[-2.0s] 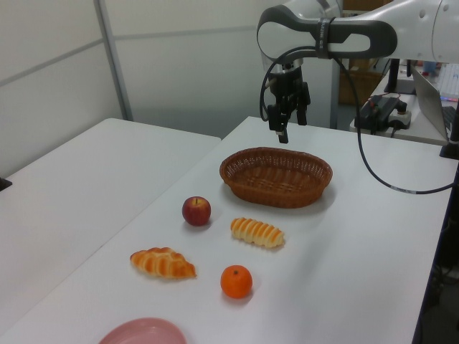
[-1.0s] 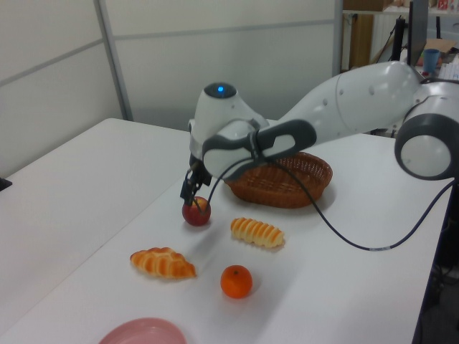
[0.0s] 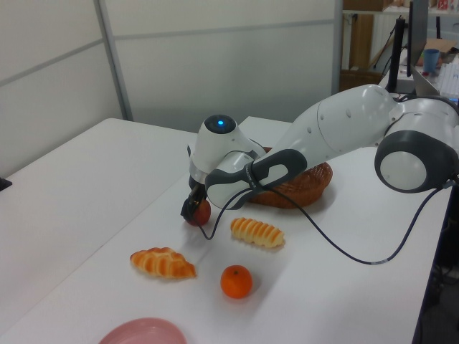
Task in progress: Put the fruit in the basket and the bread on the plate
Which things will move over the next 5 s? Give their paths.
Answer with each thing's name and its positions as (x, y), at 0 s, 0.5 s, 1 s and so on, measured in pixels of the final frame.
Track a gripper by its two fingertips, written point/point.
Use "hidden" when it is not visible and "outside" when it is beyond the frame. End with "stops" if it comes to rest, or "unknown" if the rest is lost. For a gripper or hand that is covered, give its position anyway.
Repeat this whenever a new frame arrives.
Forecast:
red apple: (196, 211) (196, 211) (197, 179) (257, 161) (272, 177) (273, 178) (273, 178) hidden (273, 178) stops
ridged bread roll: (257, 233) (257, 233) (257, 233) (257, 233) (257, 233) (257, 233) (257, 233) (258, 233) (248, 230) (215, 229) hidden
gripper: (203, 197)/(188, 218) (199, 197)/(186, 216) (204, 164)/(187, 179) (262, 149)/(246, 163) (274, 164)/(260, 180) (266, 147)/(247, 163) (244, 203)/(231, 226) (256, 225)/(251, 244) (244, 218)/(241, 223) (198, 231)/(195, 236) (122, 330)/(120, 337)

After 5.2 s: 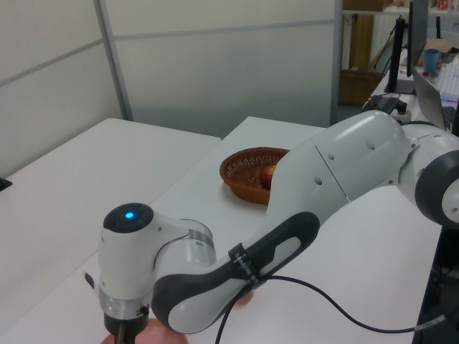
orange: (236, 282) (236, 282) (237, 281) (240, 277) (238, 266) (239, 236) (253, 167) (279, 155) (276, 164) (274, 166) hidden
gripper: outside (140, 303)/(125, 338) (225, 251)/(218, 288) (234, 256)/(231, 290) (237, 262)/(236, 291) (233, 226)/(227, 251) (260, 149)/(245, 164) (284, 146)/(269, 159) (285, 144)/(268, 161) (237, 156)/(218, 171) (190, 212)/(172, 233)

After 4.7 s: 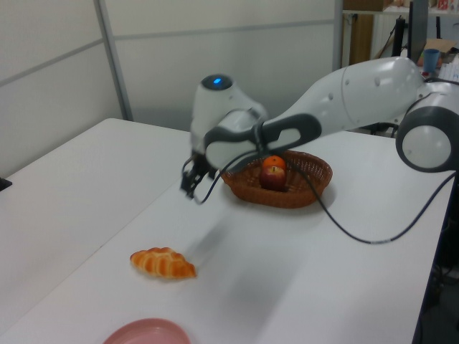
golden croissant: (163, 263) (163, 263) (163, 263) (163, 263) (164, 248) (169, 196) (159, 204) (144, 284) (163, 337) (169, 341) (169, 339)
gripper: (209, 181)/(189, 198) (185, 231)/(167, 254) (183, 244)/(170, 271) (182, 255)/(173, 276) (178, 254)/(175, 260) (190, 182)/(186, 186) (167, 200)/(162, 204) (159, 283)/(156, 290) (181, 335)/outside (193, 286)/(185, 317) (239, 179)/(222, 207)

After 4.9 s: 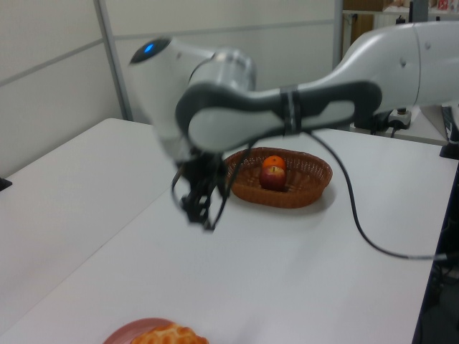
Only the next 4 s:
gripper: (226, 196)/(210, 228) (280, 149)/(261, 165) (285, 144)/(265, 158) (285, 143)/(266, 158) (289, 137)/(270, 152) stops

